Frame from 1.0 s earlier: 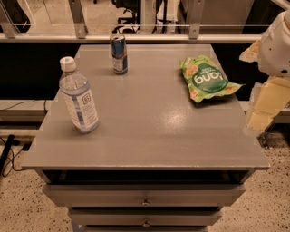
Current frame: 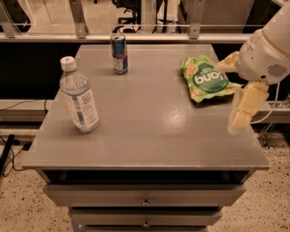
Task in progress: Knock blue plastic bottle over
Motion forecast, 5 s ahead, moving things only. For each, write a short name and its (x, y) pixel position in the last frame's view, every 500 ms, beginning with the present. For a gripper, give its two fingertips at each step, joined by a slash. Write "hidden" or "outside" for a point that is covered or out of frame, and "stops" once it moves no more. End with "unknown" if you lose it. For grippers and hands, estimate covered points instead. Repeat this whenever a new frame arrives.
clear plastic bottle with blue and white label: (80, 98) (80, 98) (80, 98) (80, 98) (80, 98) (80, 98) (80, 98) (80, 96) (82, 90) (94, 77) (114, 61)
robot gripper: (234, 130)/(216, 68) (208, 135)/(190, 79) (180, 135)/(168, 84) (152, 133)/(148, 85) (123, 130)/(128, 87) (99, 126)/(112, 84) (75, 121)/(96, 82) (67, 107)/(83, 79) (68, 93)/(82, 77) (82, 82)/(93, 64) (105, 69)/(111, 47)

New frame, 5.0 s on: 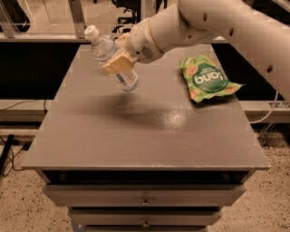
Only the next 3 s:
clear plastic bottle with blue and white label: (114, 61) (127, 72) (140, 83) (139, 96) (137, 107) (137, 105) (136, 103)
robot gripper: (105, 69)/(111, 47) (120, 82)/(121, 59) (136, 94)/(131, 71) (134, 110)/(128, 84) (133, 123)/(124, 96) (147, 122)/(133, 80) (161, 121)/(143, 65)

